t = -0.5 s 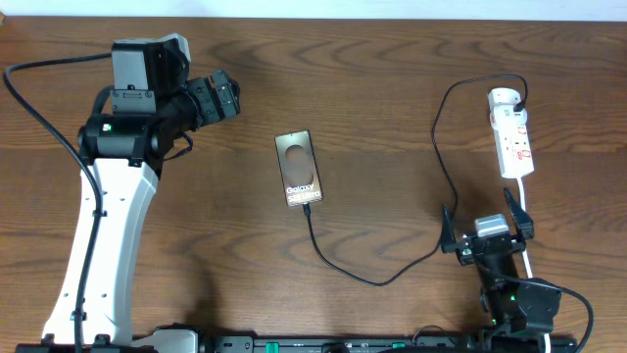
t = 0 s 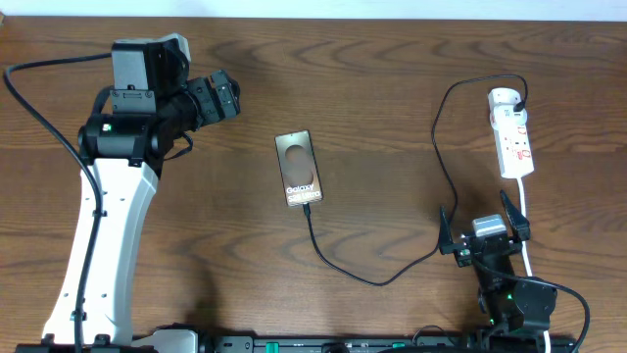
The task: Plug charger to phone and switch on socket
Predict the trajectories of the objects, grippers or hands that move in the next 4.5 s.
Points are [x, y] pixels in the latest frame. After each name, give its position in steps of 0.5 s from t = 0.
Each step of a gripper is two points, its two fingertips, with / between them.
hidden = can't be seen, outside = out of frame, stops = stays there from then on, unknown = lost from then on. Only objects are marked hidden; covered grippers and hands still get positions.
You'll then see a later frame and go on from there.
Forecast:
robot's left gripper: [189, 101]/[235, 88] [189, 101]/[236, 88] [181, 101]/[229, 87] [163, 108]/[219, 109] [170, 168]/[225, 179] [167, 195]/[221, 202] stops

